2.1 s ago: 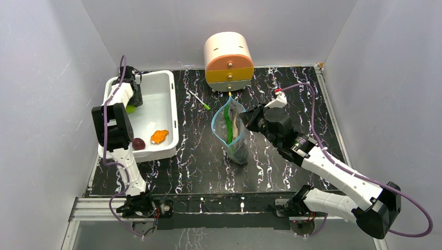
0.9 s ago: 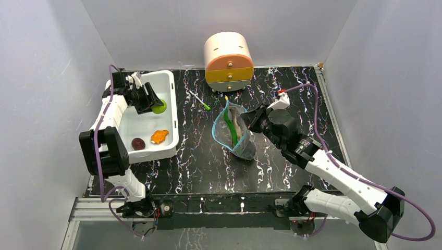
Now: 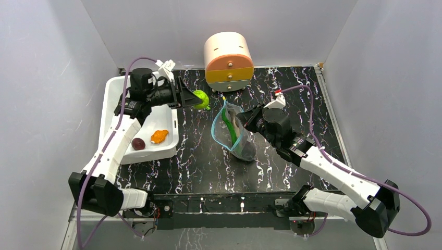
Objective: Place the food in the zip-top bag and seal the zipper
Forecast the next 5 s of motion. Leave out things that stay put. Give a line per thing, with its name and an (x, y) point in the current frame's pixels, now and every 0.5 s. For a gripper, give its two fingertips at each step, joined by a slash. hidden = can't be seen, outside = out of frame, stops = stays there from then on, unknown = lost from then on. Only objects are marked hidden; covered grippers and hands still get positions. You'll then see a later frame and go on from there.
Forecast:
round green fruit: (200, 99) (224, 121) (228, 124) (240, 147) (242, 151) stops
robot's left gripper: (196, 102)/(202, 102) (220, 124)/(227, 124) (224, 126)/(231, 126) (220, 122)/(231, 123) (196, 109)/(214, 111) (156, 104)/(175, 99) (137, 103)/(148, 96) (128, 104)/(134, 98) (127, 109)/(132, 103) (126, 105)/(131, 100) (126, 104)/(130, 100)

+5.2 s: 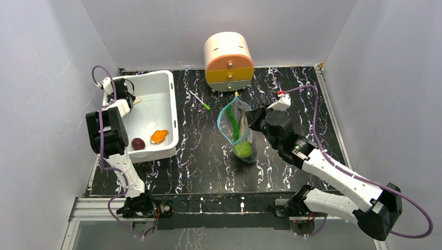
round green fruit: (242, 149) (242, 149) (244, 148) (246, 147) (245, 147) (244, 147) (235, 142) (232, 140) (231, 142) stops
cream oyster mushroom: (132, 101) (132, 101) (137, 101) (148, 99) (167, 97) (187, 95) (211, 99) (217, 112) (215, 120) (219, 130) (223, 137)
clear zip-top bag with blue zipper: (238, 130) (238, 130) (237, 129) (236, 128) (235, 127) (233, 127) (226, 125) (222, 123) (223, 125) (225, 129) (226, 129)
long green chili pepper: (233, 124) (233, 124) (233, 124) (233, 124) (231, 125) (230, 125) (221, 123) (220, 124) (218, 121) (215, 119) (218, 123)
gray toy fish: (242, 122) (242, 122) (242, 122) (241, 123) (240, 123) (239, 124) (230, 120) (227, 119) (227, 120) (228, 124) (230, 123)
robot's left gripper: (125, 102)/(128, 99) (127, 101)/(127, 101) (133, 100)/(133, 100) (144, 97)/(144, 97) (162, 93)/(162, 93) (188, 94)/(188, 94) (211, 99)/(211, 99) (212, 111)/(212, 111) (210, 118)/(210, 118) (217, 122)/(218, 122) (214, 114)/(222, 119)
robot's right gripper: (247, 112)/(247, 112) (247, 112)/(247, 112) (248, 112)/(248, 112) (245, 114)/(245, 114) (240, 116)/(240, 116) (236, 113)/(236, 113) (233, 106)/(233, 106) (231, 106)/(231, 106) (231, 108)/(231, 108) (230, 112)/(230, 112) (235, 110)/(235, 110)

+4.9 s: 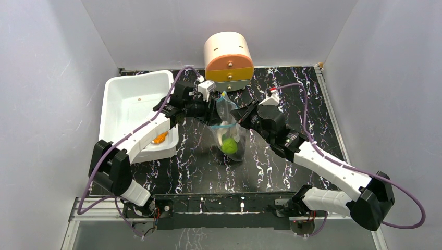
round green fruit: (229, 146) (233, 146) (241, 147) (251, 149) (253, 150) (255, 150) (262, 154) (270, 159) (273, 161) (267, 158) (262, 148)
cream oyster mushroom: (222, 135) (226, 140) (234, 142) (243, 145) (244, 146) (245, 148) (252, 150) (260, 154) (263, 156) (257, 153) (252, 143)
clear zip-top bag with blue zipper: (227, 129) (227, 128) (232, 129) (240, 130) (241, 134) (242, 137) (250, 140) (258, 145) (260, 146) (253, 144) (248, 133)
long green chili pepper: (218, 122) (219, 124) (224, 126) (231, 130) (232, 135) (233, 139) (239, 143) (246, 148) (248, 151) (242, 149) (236, 140)
gray toy fish: (230, 124) (231, 122) (237, 125) (243, 128) (243, 130) (242, 132) (250, 135) (258, 139) (260, 141) (253, 139) (248, 128)
dark purple plum: hidden hidden hidden hidden hidden (249, 139) (258, 142) (267, 146) (269, 148) (261, 146) (258, 134)
robot's left gripper: (217, 119)/(222, 122) (205, 105)/(219, 110) (176, 113)/(196, 112) (148, 123)/(165, 112) (163, 117)/(176, 110) (166, 115)/(179, 111) (168, 112)/(179, 109) (172, 116)/(173, 116) (166, 116)/(178, 116) (174, 114)/(179, 115) (171, 127)/(175, 128)
robot's right gripper: (232, 111)/(232, 111) (237, 111)/(237, 111) (244, 112)/(244, 112) (247, 121)/(247, 121) (250, 127)/(250, 127) (253, 126)/(253, 126) (258, 128)/(258, 128) (271, 130)/(271, 130) (276, 128)/(276, 128) (262, 118)/(262, 118) (257, 111)/(257, 111)

